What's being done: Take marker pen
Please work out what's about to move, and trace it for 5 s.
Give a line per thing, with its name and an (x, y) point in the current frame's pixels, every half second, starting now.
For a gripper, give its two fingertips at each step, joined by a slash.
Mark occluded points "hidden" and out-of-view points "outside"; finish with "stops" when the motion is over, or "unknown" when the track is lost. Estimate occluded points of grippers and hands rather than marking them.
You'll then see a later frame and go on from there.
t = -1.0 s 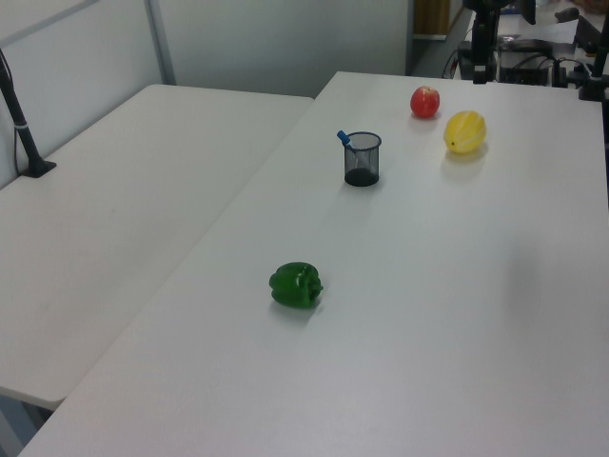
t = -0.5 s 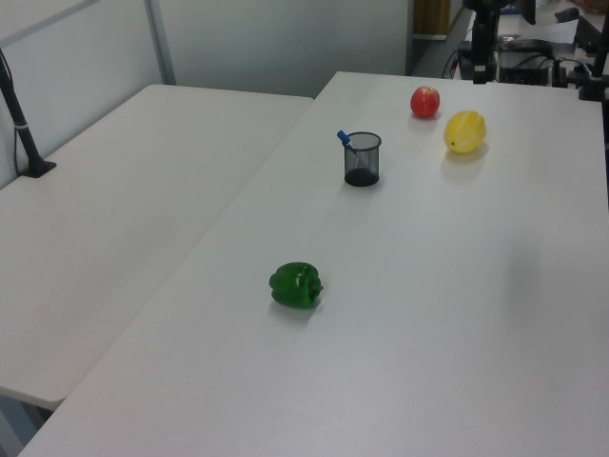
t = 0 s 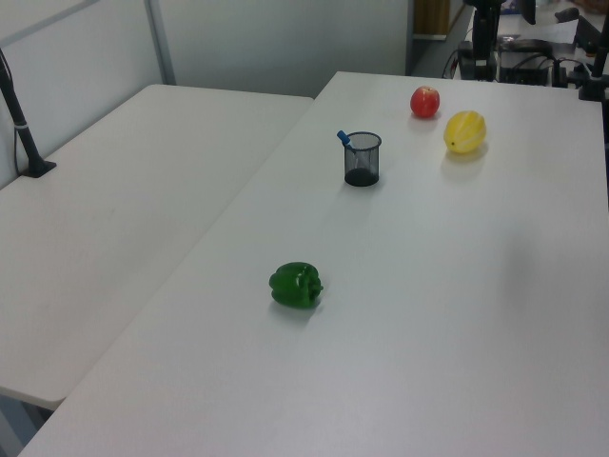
blue and white marker pen: (356, 155) (356, 155) (356, 155) (356, 155) (356, 155) (356, 155) (356, 154) (355, 151) (353, 136) (352, 104) (351, 91)
gripper: (484, 57)/(480, 77) (437, 59)/(429, 78) (404, 73)/(394, 93) (373, 99)/(362, 119) (352, 119)/(341, 140) (344, 131)/(337, 143) (342, 134)/(338, 140) (341, 133)/(339, 137) (338, 119)/(335, 123) (337, 76)/(334, 80) (338, 63)/(335, 66)

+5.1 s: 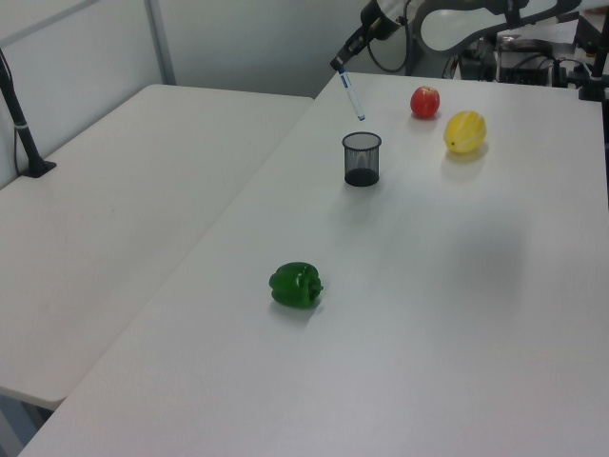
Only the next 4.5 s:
blue and white marker pen: (350, 91) (379, 113) (417, 153) (440, 188) (440, 217) (430, 232) (427, 241) (429, 228) (432, 216) (431, 217)
gripper: (337, 65)/(334, 68) (358, 88)/(355, 91) (390, 139)/(388, 143) (411, 178)/(410, 183) (405, 212)/(403, 217) (398, 221)/(396, 225) (398, 218)/(394, 228) (400, 204)/(390, 228) (398, 171)/(387, 195) (439, 97)/(431, 118)

